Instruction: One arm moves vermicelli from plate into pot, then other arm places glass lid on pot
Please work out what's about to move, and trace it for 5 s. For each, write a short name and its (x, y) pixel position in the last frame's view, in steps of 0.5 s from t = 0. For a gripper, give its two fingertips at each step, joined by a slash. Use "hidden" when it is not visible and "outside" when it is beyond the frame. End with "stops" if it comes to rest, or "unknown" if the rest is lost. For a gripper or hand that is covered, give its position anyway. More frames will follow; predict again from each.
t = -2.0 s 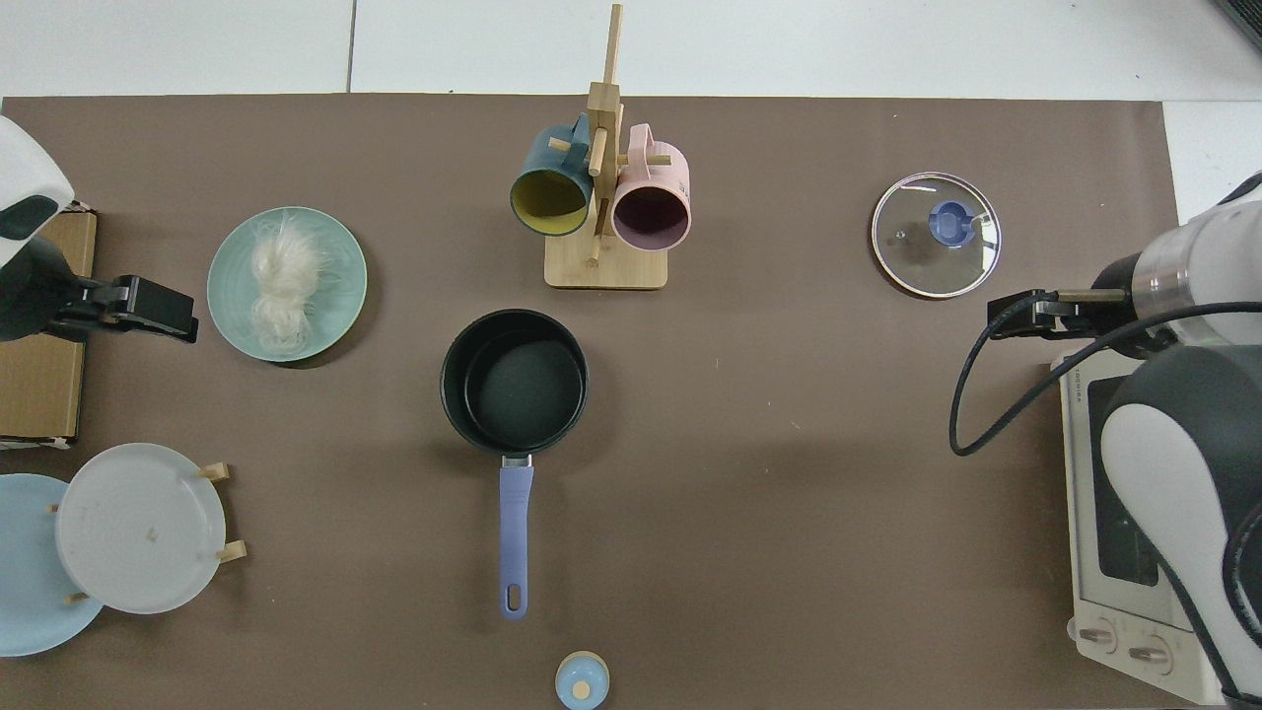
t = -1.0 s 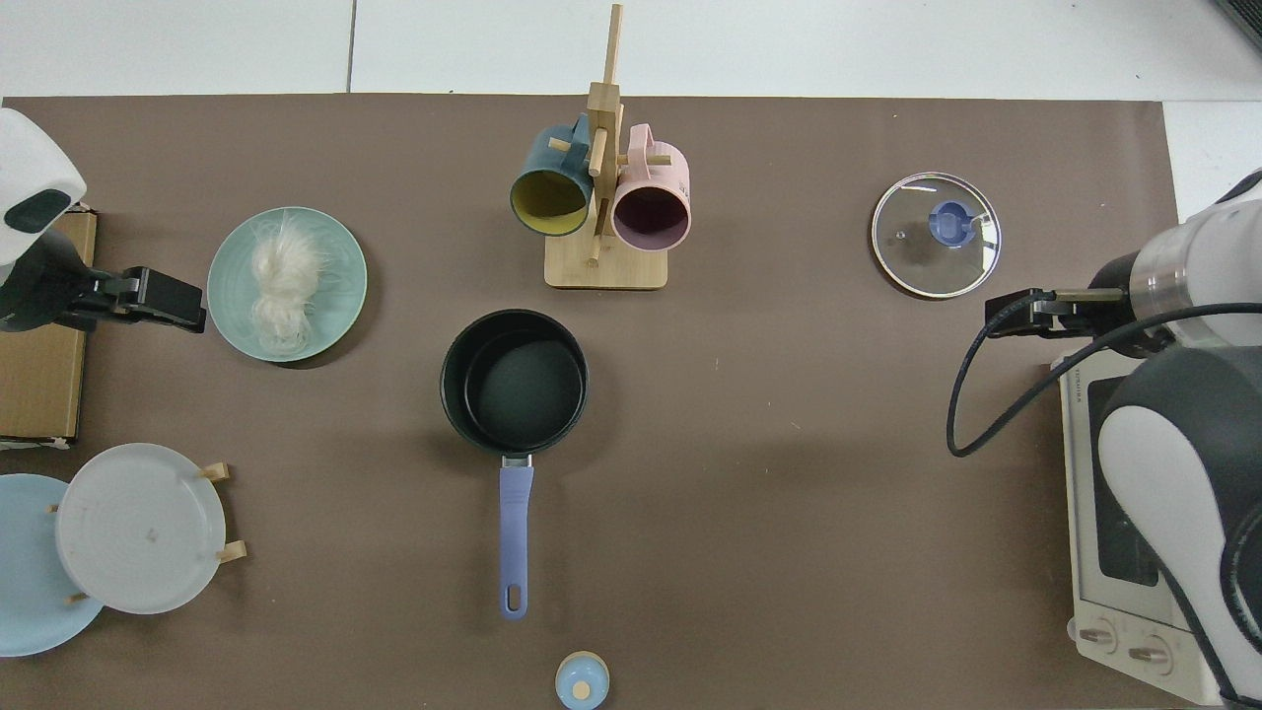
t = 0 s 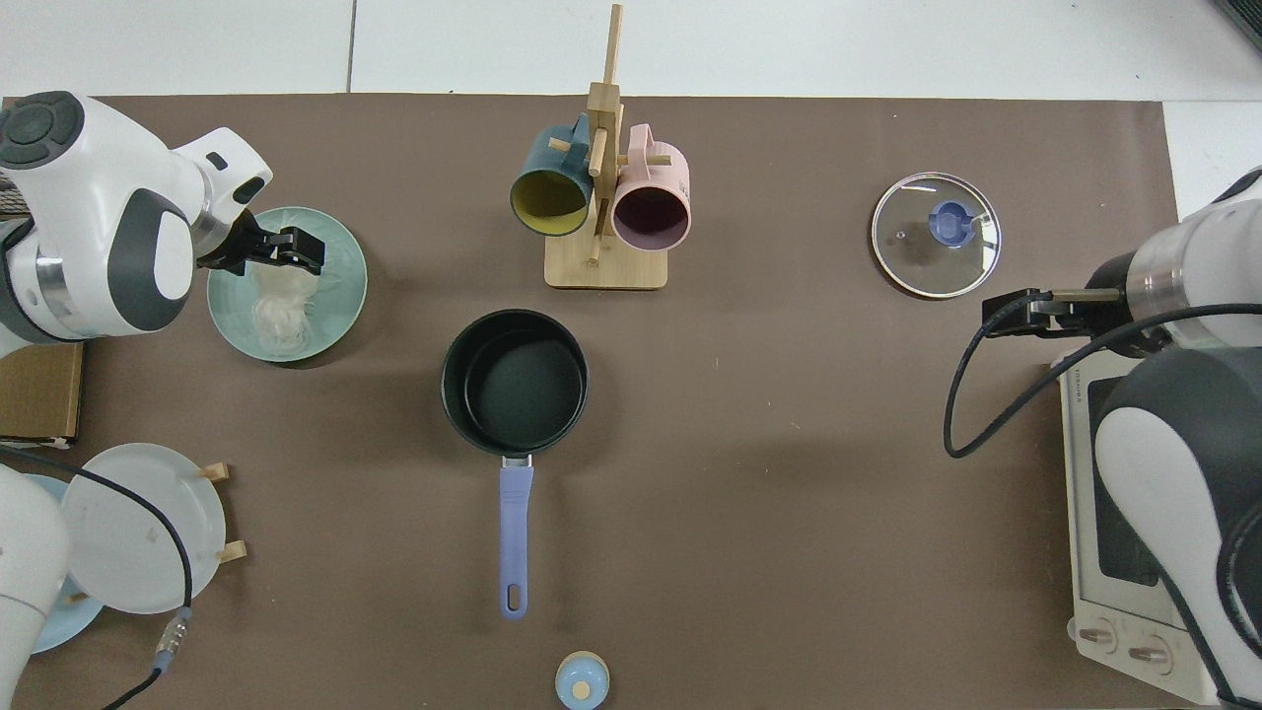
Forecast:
white vermicelli bundle: (286, 284) (286, 284) (286, 284) (276, 286) (202, 268) (242, 318) (404, 358) (529, 406) (531, 403) (526, 397) (523, 390)
robot's left gripper: (316, 267)/(245, 269) (335, 286)/(269, 288) (322, 285)/(290, 286) (303, 284)/(278, 285) (248, 261)/(219, 261) (299, 314)/(267, 317) (498, 368)/(467, 376) (555, 395)/(526, 402) (550, 385)/(525, 390) (541, 392)/(517, 397) (555, 381)/(485, 393)
robot's right gripper: (1094, 332)/(996, 328) (1091, 332)/(993, 329) (1091, 330)/(993, 326) (1089, 329)/(991, 326) (1088, 329)/(990, 326) (1088, 329)/(990, 326) (1089, 329)/(990, 326) (1066, 253)/(971, 251) (952, 189)/(881, 188) (984, 191)/(915, 191) (973, 226)/(910, 229)

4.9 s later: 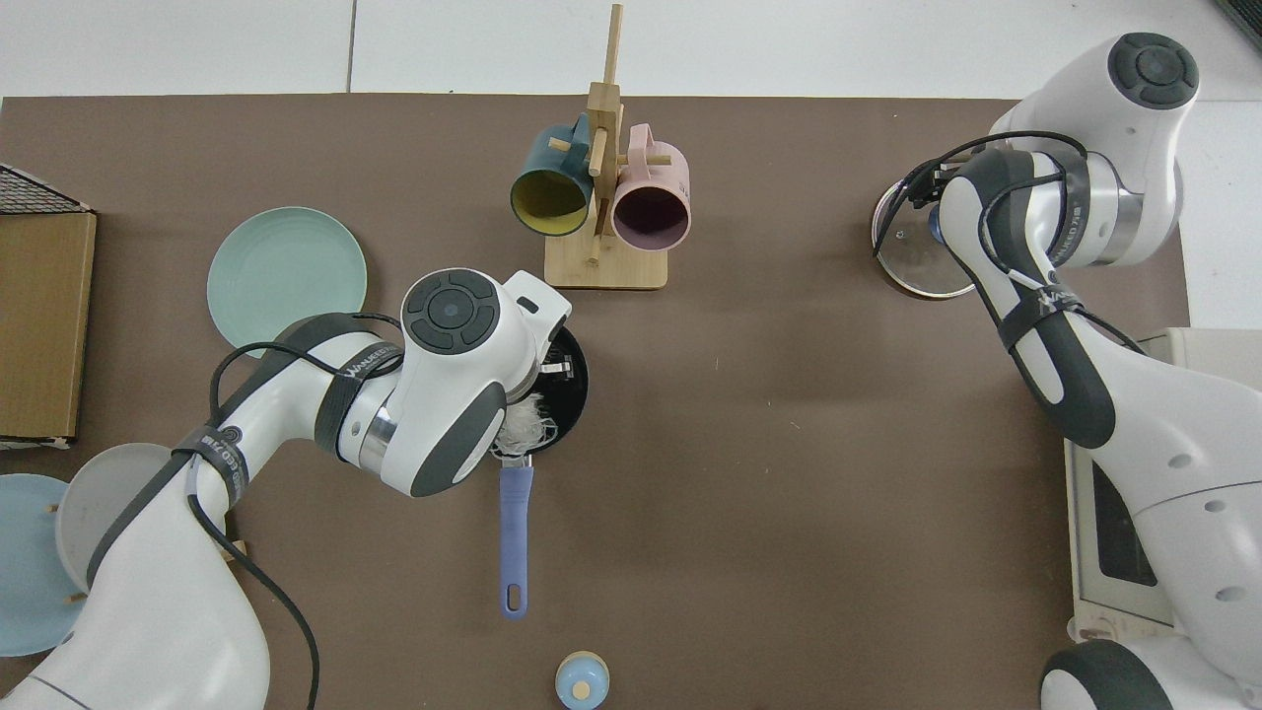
glass lid with blue knob: (935, 235) (932, 232) (915, 224) (767, 341) hidden (540, 375) (530, 375) (520, 375) stops
robot's left gripper: (555, 383)/(489, 393) (534, 361)/(455, 374) (421, 308)/(330, 313) (265, 299)/(165, 300) (222, 317)/(119, 320) (211, 320)/(108, 321) (235, 319)/(136, 317) stops
robot's right gripper: (975, 223)/(910, 225) (956, 229)/(924, 230) (942, 220)/(904, 224) (821, 349)/(774, 345) (641, 402)/(600, 394) (553, 387)/(517, 380) (533, 389)/(498, 383) stops

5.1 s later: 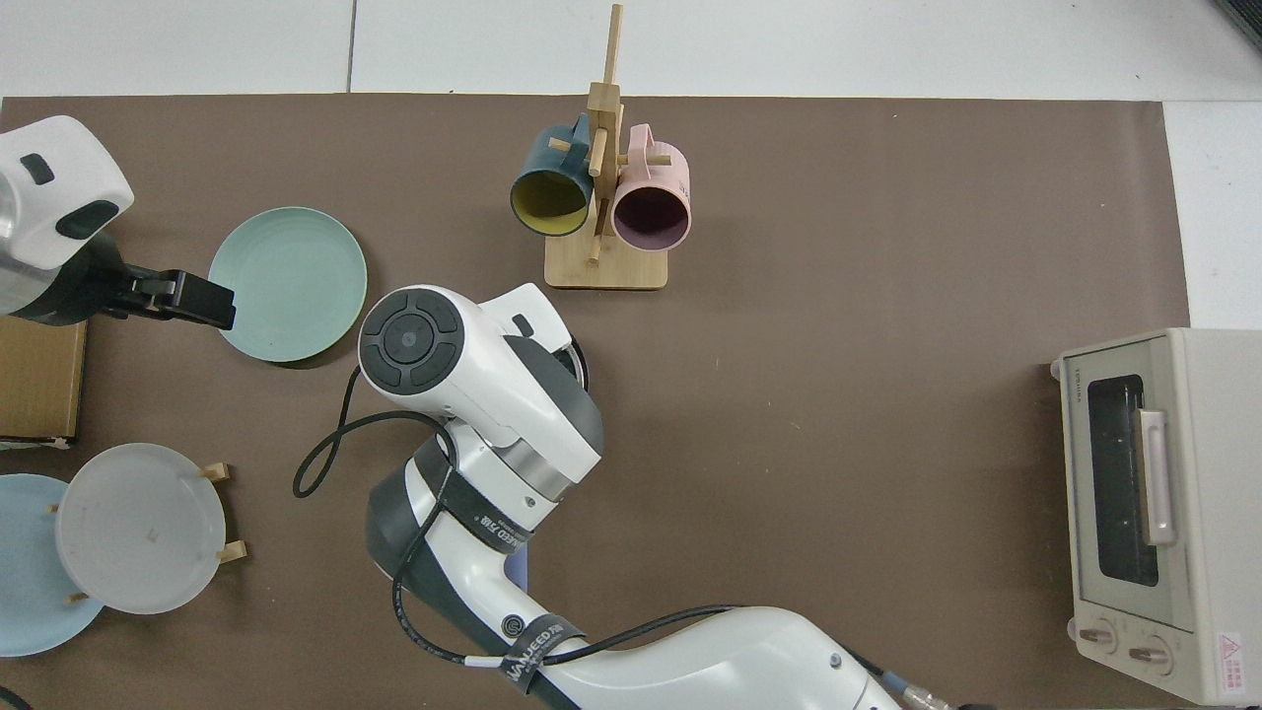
glass lid with blue knob: (517, 377) (517, 377) (523, 374) (540, 370) (540, 366) (537, 363) hidden (511, 379) stops
robot's right gripper: (528, 387)/(492, 380) (551, 388)/(475, 373) (542, 402)/(482, 392) (522, 403)/(521, 403) (513, 400)/(513, 400) (510, 398)/(510, 398) (538, 373)/(538, 373) (583, 329)/(583, 329) (571, 360)/(570, 360) (569, 365)/(568, 365) (574, 348)/(574, 348)

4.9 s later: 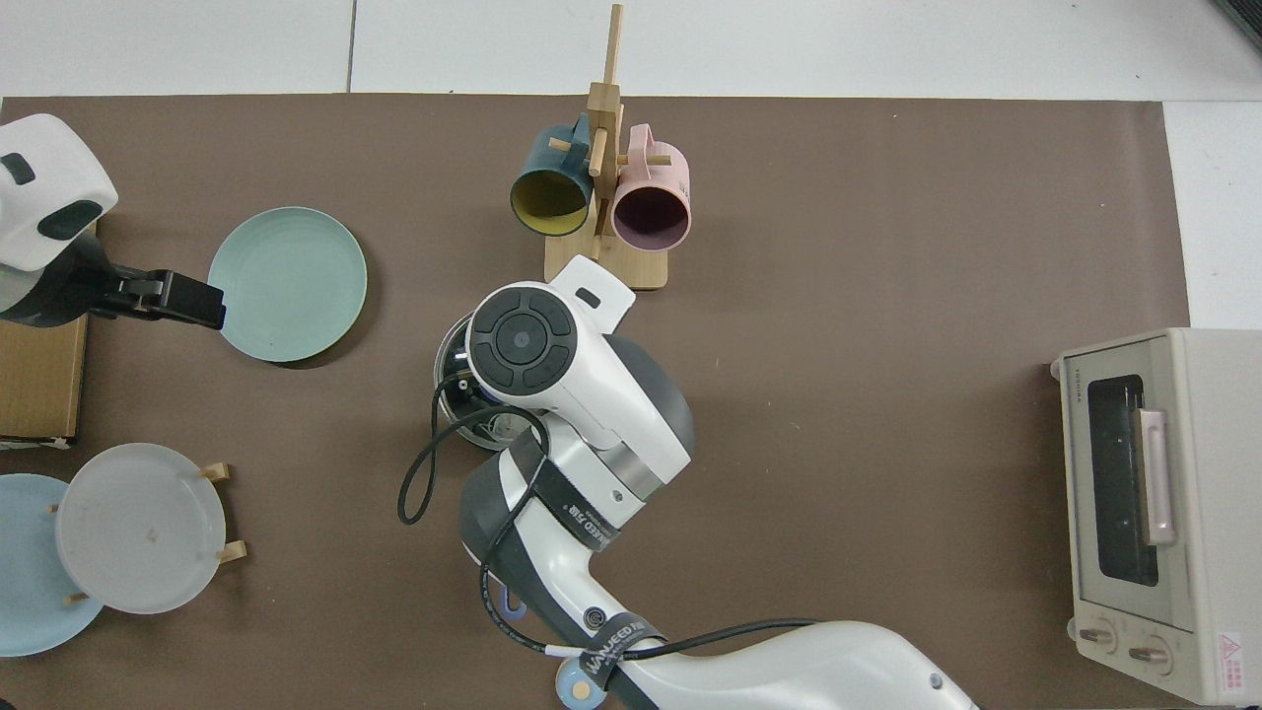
robot's right gripper: (570, 358)/(570, 358) (564, 325)/(563, 325) (514, 329)/(513, 329) (484, 341)/(484, 341) (483, 322)/(482, 322) (442, 325)/(441, 325) (442, 342)/(441, 342) (443, 357)/(443, 357) (444, 358)/(444, 358) (448, 352)/(447, 352) (509, 277)/(508, 277)

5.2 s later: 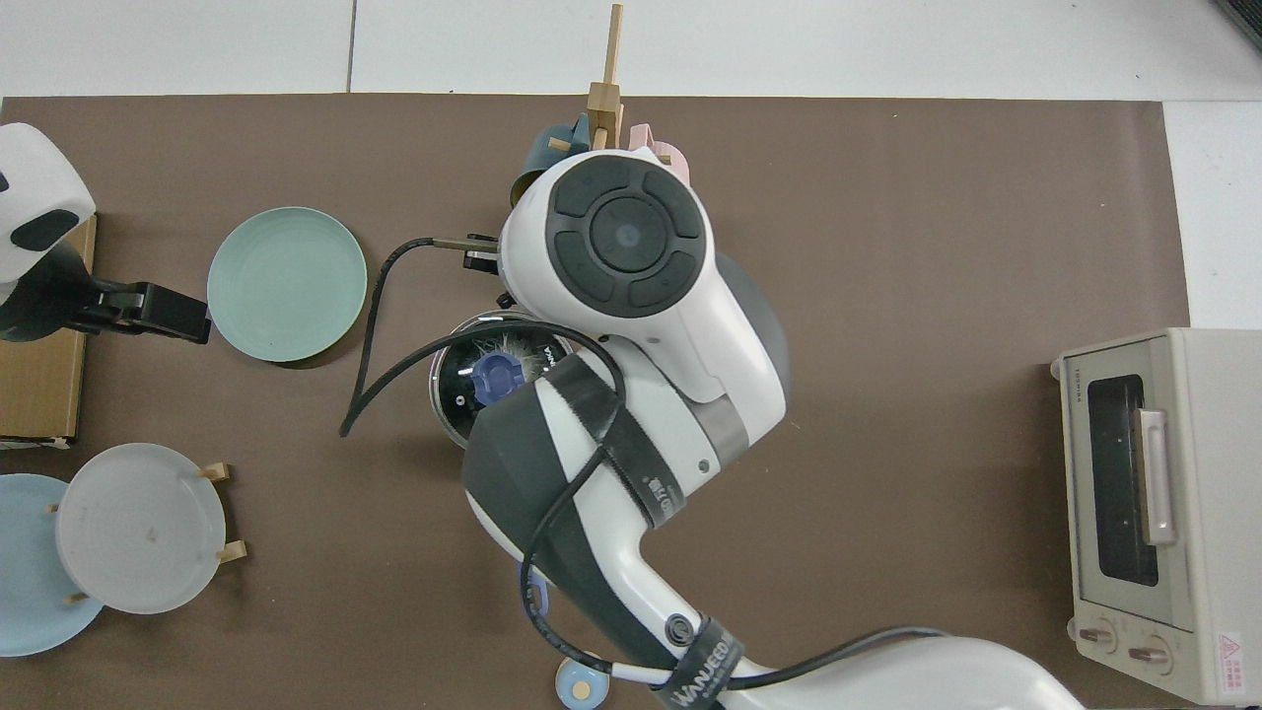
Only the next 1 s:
robot's right gripper: (563, 269)/(562, 269) (723, 320)/(723, 320) (909, 324)/(901, 323)

